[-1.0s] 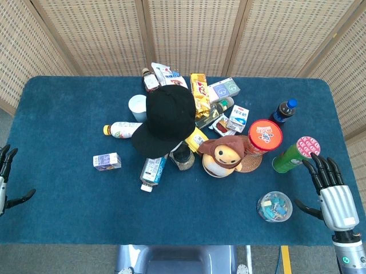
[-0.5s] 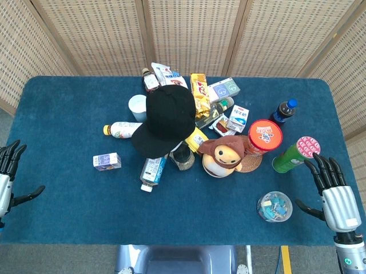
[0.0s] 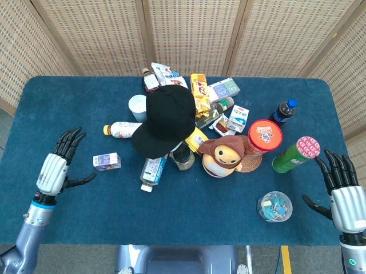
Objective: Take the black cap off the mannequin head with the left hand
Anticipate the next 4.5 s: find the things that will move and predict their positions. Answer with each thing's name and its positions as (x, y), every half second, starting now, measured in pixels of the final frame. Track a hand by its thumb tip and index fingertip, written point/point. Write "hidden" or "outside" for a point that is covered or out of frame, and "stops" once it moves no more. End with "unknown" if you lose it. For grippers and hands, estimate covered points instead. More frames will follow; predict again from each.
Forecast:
black baseball cap: (165, 121) (165, 121) (165, 121) (164, 120) (162, 118) (155, 103) (129, 61) (83, 55) (68, 84) (98, 107)
left robot hand: (95, 175)/(85, 134) (125, 170)/(117, 128) (142, 163)/(130, 122) (141, 155)/(132, 122) (136, 151)/(134, 140) (122, 135)/(120, 124) (98, 106)/(94, 96) (51, 101)/(46, 92) (44, 115)/(36, 103) (86, 129)/(60, 96)
right robot hand: (303, 196)/(316, 157) (302, 194)/(314, 155) (303, 193)/(316, 153) (301, 194)/(315, 154) (300, 195)/(313, 155) (299, 195)/(311, 155) (298, 196)/(308, 156) (295, 198)/(304, 157) (290, 201)/(297, 161) (293, 200)/(301, 160)

